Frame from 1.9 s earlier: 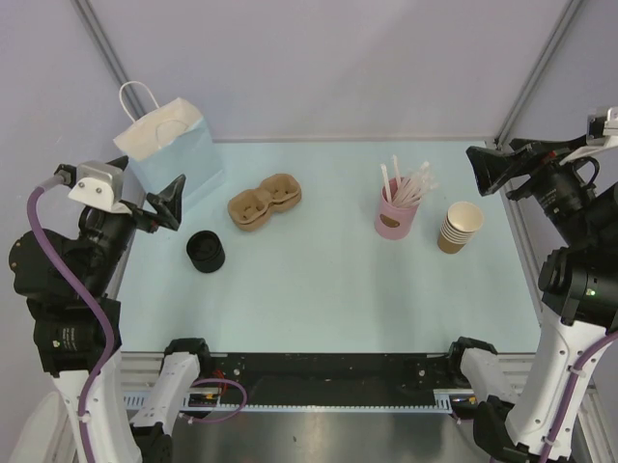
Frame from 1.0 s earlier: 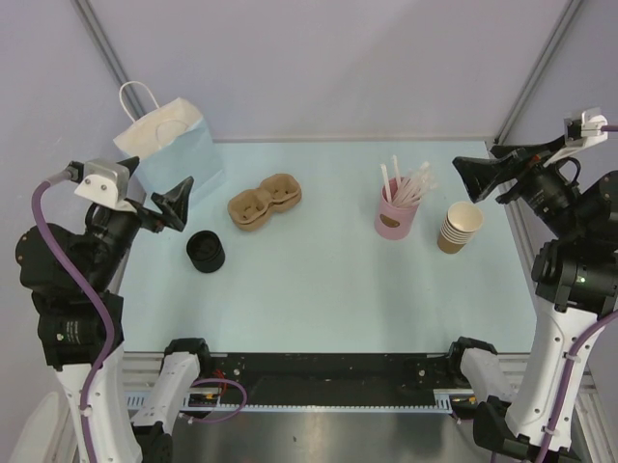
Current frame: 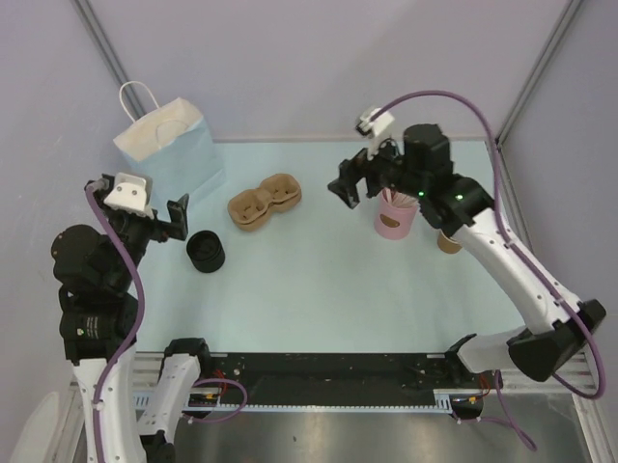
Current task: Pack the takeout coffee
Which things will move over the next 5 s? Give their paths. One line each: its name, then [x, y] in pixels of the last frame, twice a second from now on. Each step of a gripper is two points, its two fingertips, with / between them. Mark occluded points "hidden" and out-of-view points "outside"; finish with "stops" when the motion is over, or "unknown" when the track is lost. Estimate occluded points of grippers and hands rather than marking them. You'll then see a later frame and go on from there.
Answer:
robot's left gripper: [138, 181]/[186, 192] [133, 203]/[179, 208] [124, 212]/[169, 212] [128, 214]/[173, 215] stops
robot's right gripper: [329, 185]/[355, 160] [281, 172]/[306, 150] [268, 177]/[291, 159] [261, 188]/[283, 173] [257, 192]/[277, 178] [259, 199]/[274, 186] [258, 204]/[271, 192] stops

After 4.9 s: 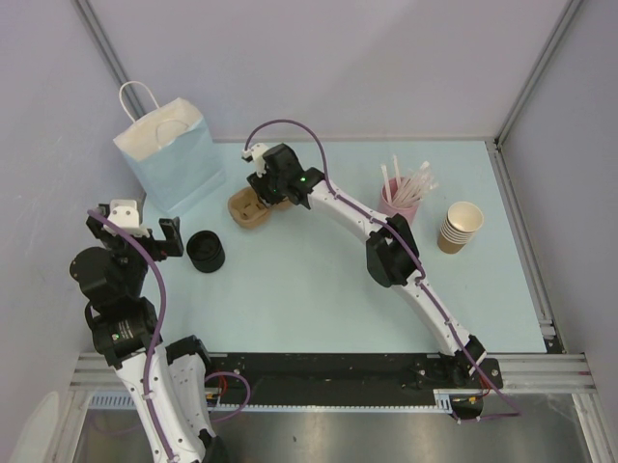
brown pulp cup carrier: [264, 197] [263, 196] [264, 192] [287, 175] [298, 172] [295, 180] [295, 181] [295, 181] [295, 180] [293, 177] [299, 170]
brown pulp cup carrier: [264, 201] [263, 200] [264, 195] [287, 179] [298, 176] [295, 184] stops
robot's right gripper: [261, 200]/[269, 192] [260, 199]/[268, 192] [262, 195]/[269, 187] [286, 169]/[295, 162] [291, 176]/[301, 169] [288, 178]/[299, 170] [288, 180]/[300, 171] [290, 179]/[298, 173] [290, 179]/[298, 173] [289, 177]/[297, 171] [289, 161]/[298, 155]

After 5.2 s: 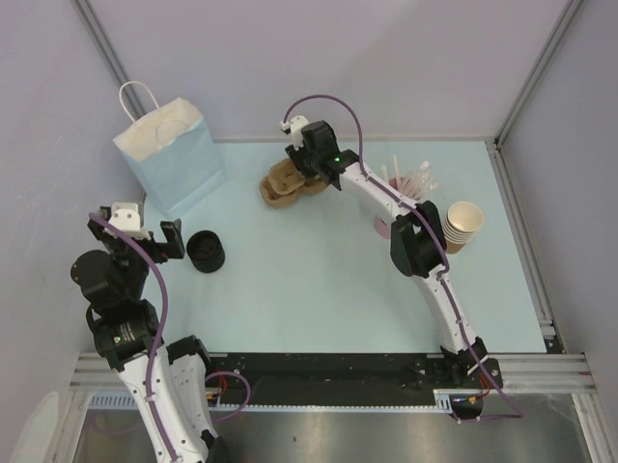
brown pulp cup carrier: [302, 168] [308, 165] [308, 165] [308, 165] [307, 166] [315, 159] [328, 147] [349, 153] [359, 176] [359, 176] [357, 182]
robot's left gripper: [134, 216]/[178, 218] [133, 217]/[177, 218] [133, 217]/[177, 218] [134, 216]/[178, 218] [134, 216]/[178, 218] [134, 216]/[178, 218] [112, 175]/[159, 181] [140, 141]/[177, 156] [149, 122]/[185, 140] [139, 117]/[176, 134] [153, 113]/[175, 123]
robot's right gripper: [300, 168]/[309, 162] [304, 169]/[318, 160] [305, 167]/[321, 157] [305, 170]/[320, 160] [304, 175]/[317, 166] [306, 171]/[315, 165] [312, 137]/[323, 128] [351, 154]/[362, 143] [361, 175]/[371, 165] [360, 176]/[370, 166] [358, 182]/[368, 172]

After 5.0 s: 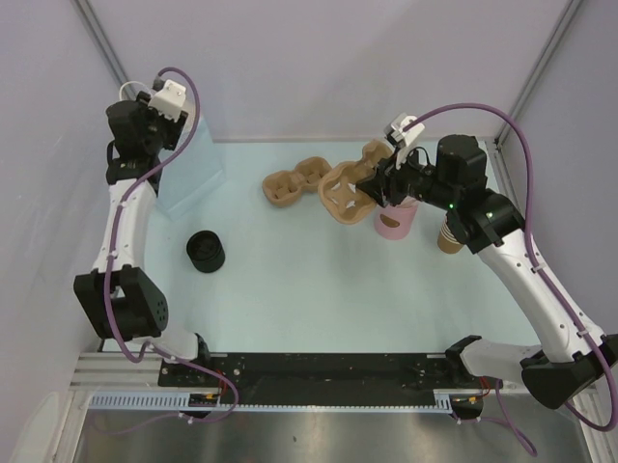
light blue paper bag: [171, 157] [175, 158] [198, 143] [225, 138] [285, 188] [296, 209] [327, 209] stops
brown pulp cup carrier: [357, 182] [356, 184] [358, 185] [370, 180] [432, 146] [445, 143] [439, 147] [433, 151] [433, 152] [432, 158] [426, 164]
robot's left gripper: [153, 113]/[175, 123] [170, 113]/[170, 113] [160, 69]/[160, 69] [218, 70]/[218, 70] [242, 85]/[242, 85] [289, 141]/[289, 141] [301, 186]/[302, 189] [282, 154]/[306, 191] [273, 111]/[299, 146] [309, 121]/[318, 156] [317, 145]/[323, 175]
robot's right gripper: [358, 182]/[368, 172] [357, 183]/[366, 174] [356, 187]/[365, 178] [364, 183]/[374, 174] [431, 144]/[447, 139] [444, 141]/[459, 137] [437, 146]/[452, 141] [430, 149]/[444, 144] [431, 150]/[445, 145] [431, 157]/[444, 152] [425, 161]/[438, 156]

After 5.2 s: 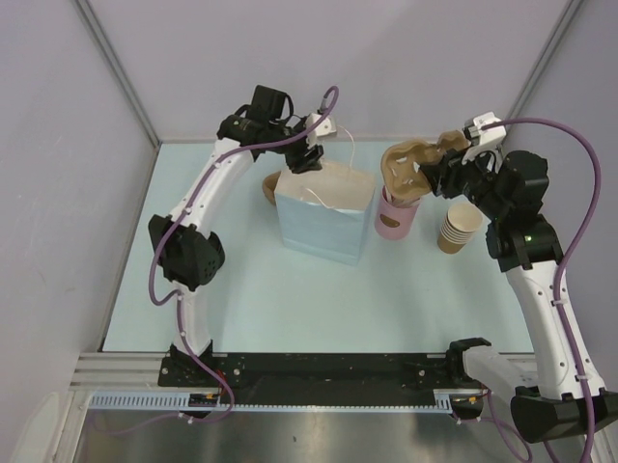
light blue paper bag: [325, 210] [323, 206] [323, 205] [312, 207] [313, 219] [317, 234] [321, 244] stops
brown pulp cup carrier: [424, 167] [420, 169] [421, 168] [420, 166] [390, 171] [352, 178] [324, 187] [319, 199] [320, 206] [320, 211] [319, 219]
robot's left gripper: [319, 151]/[323, 167] [318, 164]/[318, 164] [297, 168]/[297, 168] [284, 180]/[284, 180] [290, 204]/[290, 204] [289, 208]/[302, 214] [288, 181]/[304, 191] [285, 180]/[300, 189] [288, 177]/[297, 182] [289, 175]/[292, 177] [286, 174]/[289, 176]
robot's right gripper: [423, 164]/[436, 158] [419, 167]/[432, 161] [421, 166]/[434, 160] [421, 164]/[434, 158] [398, 141]/[407, 133] [350, 169]/[355, 160] [322, 189]/[327, 183] [321, 198]/[327, 192] [323, 203]/[328, 197] [321, 208]/[328, 202] [321, 216]/[329, 209]

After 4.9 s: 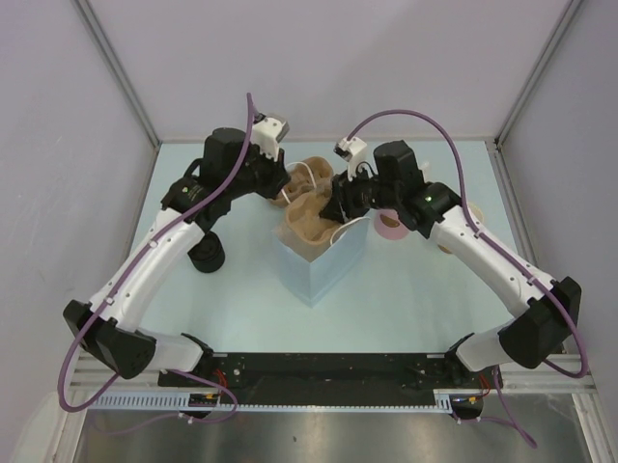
brown pulp cup carrier: [320, 215] [318, 226] [317, 230] [318, 238] [319, 241] [319, 241] [319, 245] [318, 247] [318, 249] stops
robot's right gripper: [321, 213]/[328, 206] [320, 223]/[328, 215] [319, 228]/[327, 220] [316, 238]/[324, 230] [318, 247]/[326, 239] [319, 248]/[327, 239] [319, 252]/[327, 243] [319, 256]/[326, 248] [320, 260]/[328, 252] [321, 264]/[328, 255] [322, 267]/[329, 258]

